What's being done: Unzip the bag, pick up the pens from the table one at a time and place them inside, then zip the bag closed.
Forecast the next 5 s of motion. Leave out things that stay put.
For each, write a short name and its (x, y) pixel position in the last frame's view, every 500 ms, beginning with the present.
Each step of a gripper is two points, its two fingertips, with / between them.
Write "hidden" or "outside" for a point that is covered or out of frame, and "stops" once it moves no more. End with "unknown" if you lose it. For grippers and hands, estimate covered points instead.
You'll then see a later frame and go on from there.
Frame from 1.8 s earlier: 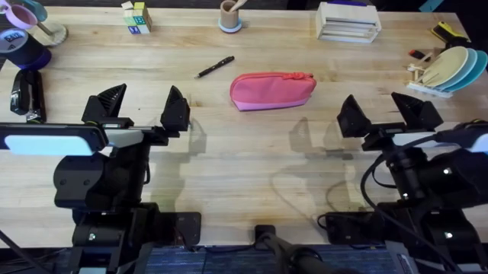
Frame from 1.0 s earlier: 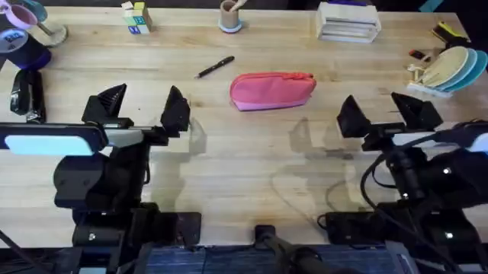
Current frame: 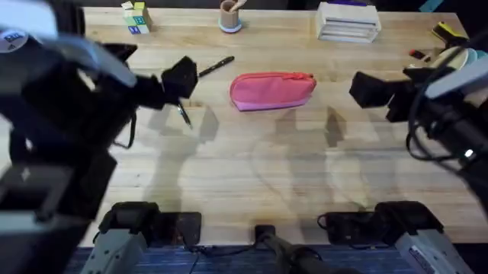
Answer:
robot's left gripper: (138, 46)/(184, 56) (164, 20)/(205, 38) (178, 21)/(214, 44) (210, 40)/(228, 86) (212, 39)/(227, 87) (215, 55)/(228, 94) (223, 59)/(233, 93) (228, 67)/(237, 97) (232, 64)/(239, 95) (242, 67)/(247, 99) (244, 83)/(244, 87)
robot's right gripper: (361, 70)/(405, 68) (353, 50)/(395, 48) (349, 49)/(389, 46) stops

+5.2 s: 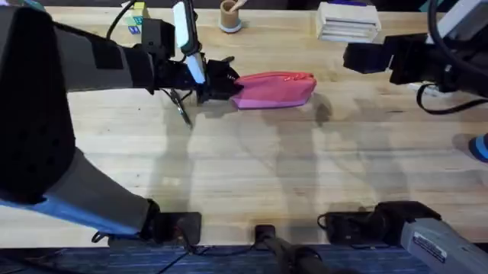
robot's right gripper: (349, 49)/(389, 46) (342, 48)/(379, 49) (323, 49)/(356, 57) (328, 41)/(348, 72) (323, 46)/(340, 80) (317, 50)/(335, 83) (300, 49)/(319, 79) (294, 54)/(310, 81) (293, 65)/(304, 81) (297, 73)/(300, 79) (298, 76)/(298, 76)

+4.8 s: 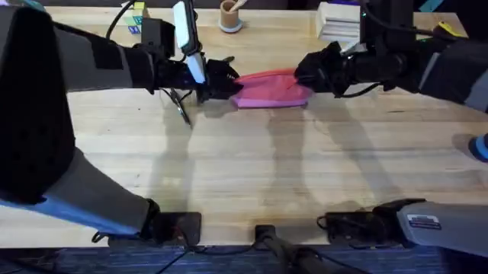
robot's left gripper: (244, 84)/(244, 84) (244, 84)/(244, 84) (244, 84)/(244, 84) (244, 84)/(244, 84) (244, 84)/(244, 84) (244, 84)/(244, 84) (244, 84)/(244, 84) (244, 84)/(244, 84) (241, 69)/(247, 100) (240, 61)/(248, 92) (222, 57)/(239, 85)
robot's right gripper: (299, 76)/(299, 76) (293, 70)/(293, 70) (276, 69)/(276, 69) (264, 69)/(264, 69) (238, 73)/(238, 73) (232, 80)/(232, 80) (220, 72)/(255, 73) (235, 63)/(272, 56) (253, 65)/(290, 57) (258, 73)/(295, 60) (264, 52)/(303, 32)

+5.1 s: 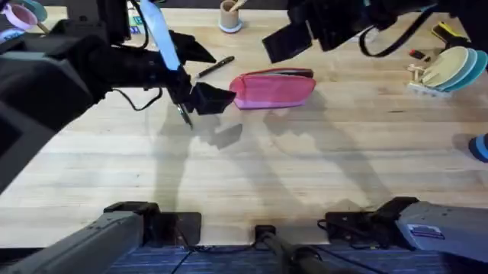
robot's right gripper: (272, 48)/(311, 27) (282, 53)/(310, 12) (288, 57)/(306, 7) (300, 31)/(300, 31) (302, 42)/(302, 42) (299, 54)/(299, 54) (295, 67)/(295, 67) (289, 63)/(289, 63) (283, 73)/(283, 73) (279, 81)/(279, 81) (277, 85)/(277, 81)

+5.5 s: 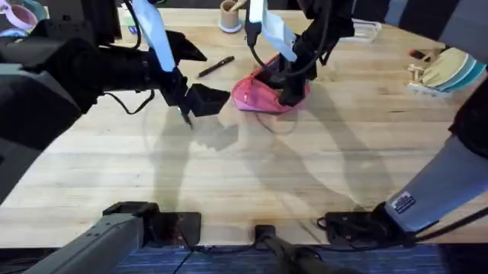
black pen with silver trim: (181, 107) (181, 107) (181, 107) (181, 107) (181, 107) (181, 107) (181, 107) (181, 107) (177, 107) (177, 107) (193, 81)
robot's left gripper: (207, 60)/(229, 90) (208, 60)/(229, 91) (189, 62)/(220, 77) (174, 69)/(208, 72) (152, 89)/(187, 78) (155, 105)/(187, 92) (160, 114)/(191, 102) (160, 112)/(191, 102) (174, 104)/(179, 103) (176, 102)/(177, 102) (192, 75)/(192, 75)
robot's right gripper: (277, 99)/(277, 71) (281, 103)/(281, 74) (284, 88)/(288, 52) (281, 82)/(295, 49) (281, 82)/(295, 49) (281, 82)/(295, 49) (281, 82)/(295, 49) (281, 82)/(295, 49) (281, 82)/(295, 49) (286, 73)/(303, 36) (301, 78)/(322, 38)

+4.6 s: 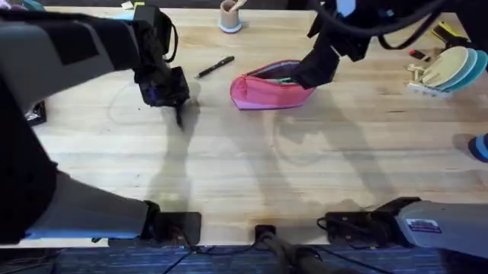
black pen with silver trim: (177, 107) (197, 74) (239, 37) (275, 40) (286, 59) (284, 72) (281, 77) (281, 80) stops
robot's left gripper: (177, 102)/(177, 102) (198, 70)/(198, 70) (243, 30)/(243, 30) (283, 34)/(283, 34) (293, 61)/(293, 61) (288, 74)/(288, 74) (274, 79)/(275, 81) (267, 68)/(280, 92) (267, 66)/(281, 89) (270, 27)/(288, 53) (231, 6)/(253, 29)
robot's right gripper: (288, 71)/(306, 34) (304, 81)/(325, 40) (314, 81)/(337, 36) (322, 79)/(349, 31) stops

